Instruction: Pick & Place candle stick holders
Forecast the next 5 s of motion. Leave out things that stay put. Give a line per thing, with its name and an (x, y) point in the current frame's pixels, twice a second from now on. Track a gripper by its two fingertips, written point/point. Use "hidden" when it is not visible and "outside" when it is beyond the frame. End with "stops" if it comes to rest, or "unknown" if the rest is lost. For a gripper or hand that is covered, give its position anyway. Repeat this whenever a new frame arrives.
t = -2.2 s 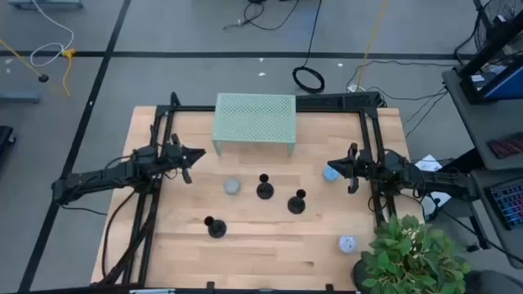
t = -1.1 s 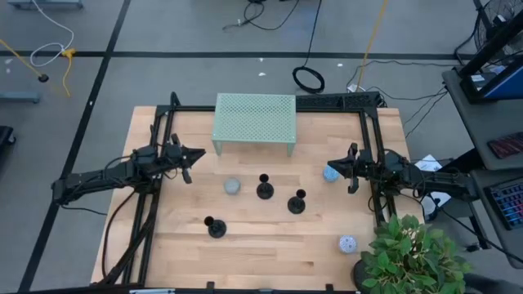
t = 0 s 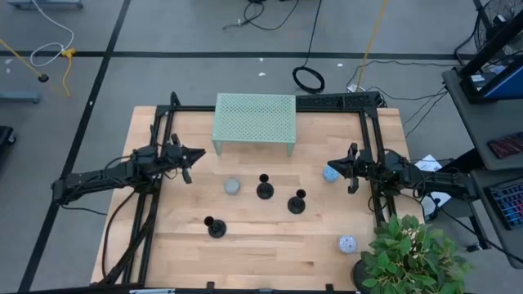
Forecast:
black candlestick holder: (297, 202) (297, 202) (297, 202) (297, 202) (297, 202) (297, 202) (297, 202) (297, 202) (297, 202) (297, 201) (296, 190)
robot's left gripper: (205, 150)/(206, 152) (205, 150)/(206, 152) (205, 150)/(206, 152) (205, 150)/(206, 152) (205, 150)/(206, 152) (205, 150)/(206, 152) (205, 150)/(205, 152) (200, 142)/(200, 144) stops
robot's right gripper: (326, 166)/(326, 166) (326, 166)/(326, 165) (326, 166)/(326, 166) (326, 166)/(326, 166) (327, 165)/(327, 165) (328, 162)/(328, 162) (325, 180)/(323, 170) (316, 196)/(314, 186) (303, 200)/(300, 189) (292, 201)/(290, 194) (291, 187)/(291, 187)

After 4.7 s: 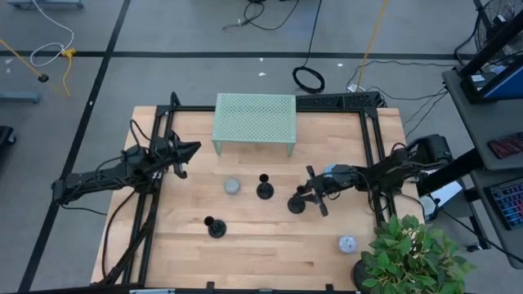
black candlestick holder: (297, 201) (295, 183) (291, 133) (284, 98) stops
robot's left gripper: (201, 143)/(201, 145) (201, 143)/(201, 144) (200, 142)/(200, 143) (200, 141)/(200, 143) (200, 141)/(200, 143) (200, 142)/(200, 143) (202, 151)/(202, 152) (203, 156)/(203, 161) (229, 166)/(227, 176) (256, 170)/(256, 179) (268, 180)/(267, 188)
robot's right gripper: (293, 197)/(293, 196) (291, 176)/(291, 176) (288, 123)/(288, 123) (280, 91)/(280, 91) (282, 88)/(283, 88) (281, 90)/(284, 86) (285, 99)/(291, 89) (299, 116)/(303, 106) (299, 155)/(300, 144) (299, 175)/(299, 165) (295, 172)/(295, 162)

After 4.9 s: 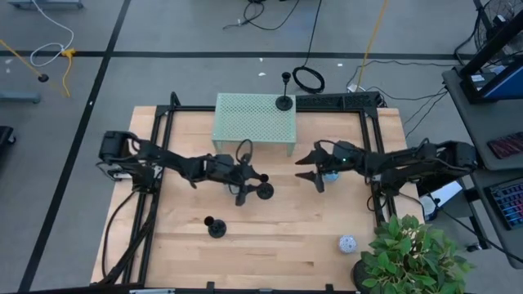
black candlestick holder: (265, 187) (269, 188) (269, 163) (259, 115) (253, 94) stops
robot's left gripper: (266, 180)/(265, 189) (269, 183)/(269, 184) (270, 165)/(270, 166) (257, 94)/(257, 95) (254, 83)/(254, 84) (252, 84)/(254, 86) (250, 85)/(255, 90) (233, 104)/(238, 113) (211, 160)/(211, 167) (208, 199)/(206, 205) (217, 222)/(214, 228)

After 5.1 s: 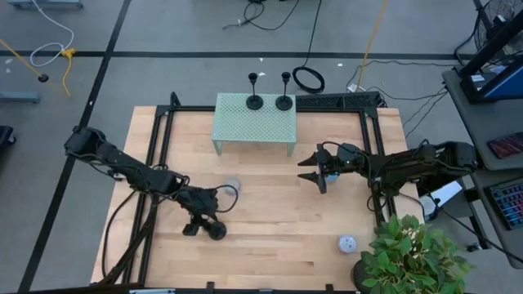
black candlestick holder: (216, 228) (216, 230) (217, 232) (219, 231) (250, 212) (299, 182) (334, 182) (347, 187) (347, 189) stops
robot's left gripper: (217, 221)/(214, 227) (219, 223)/(216, 230) (217, 224)/(215, 231) (223, 224)/(220, 232) (231, 223)/(230, 224) (240, 164)/(240, 165) (248, 169)/(248, 171) (250, 167)/(250, 171) stops
robot's right gripper: (297, 174)/(297, 164) (297, 174)/(297, 165) (297, 174)/(297, 164) (297, 174)/(297, 164) (297, 174)/(297, 164) (297, 173)/(297, 163) (298, 171)/(300, 162) (305, 174)/(306, 164) (321, 195)/(318, 184) (332, 204)/(329, 194) (323, 206)/(320, 195)

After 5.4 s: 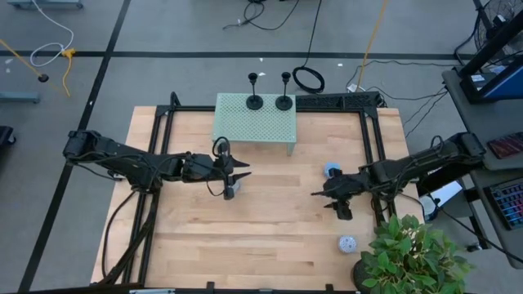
black candlestick holder: (346, 192) (348, 193) (341, 192) (323, 187) (305, 182) (298, 179) (297, 178) (296, 176) (296, 175) (295, 170) (286, 160)
robot's left gripper: (250, 165)/(251, 172) (250, 165)/(251, 172) (250, 165)/(251, 172) (250, 165)/(251, 172) (252, 164)/(253, 171) (272, 170)/(272, 177) (298, 174)/(298, 181) (301, 175)/(301, 177) (301, 174)/(301, 175) (299, 171)/(299, 172) (291, 158)/(291, 159)
robot's right gripper: (324, 207)/(323, 196) (344, 203)/(344, 192) (349, 199)/(351, 189) (335, 202)/(335, 202) (292, 192)/(292, 191) (287, 174)/(287, 173) (287, 174)/(287, 173) (287, 173)/(287, 172) (287, 173)/(287, 171) (288, 168)/(290, 160) (291, 162)/(294, 154)

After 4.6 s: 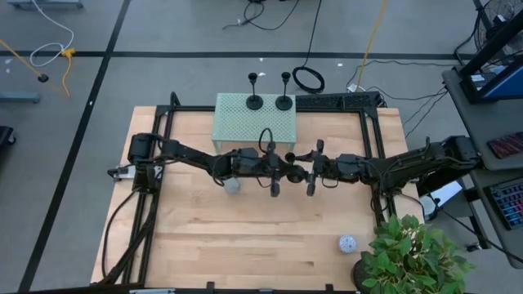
black candlestick holder: (294, 168) (284, 158) (265, 128) (244, 103) (232, 93) (228, 93) stops
robot's left gripper: (298, 168)/(298, 168) (288, 156)/(288, 157) (270, 128)/(270, 129) (248, 99)/(248, 100) (230, 91)/(231, 91) (230, 93)/(231, 94) (229, 93)/(231, 95) (226, 91)/(231, 95) (225, 108)/(232, 117) (227, 159)/(228, 170) (230, 172)/(230, 184)
robot's right gripper: (289, 168)/(291, 159) (291, 162)/(295, 154) (293, 165)/(296, 157) (293, 165)/(296, 157) (293, 165)/(296, 158) (293, 165)/(296, 158) (292, 173)/(293, 165) (291, 180)/(291, 171) (291, 185)/(291, 171) stops

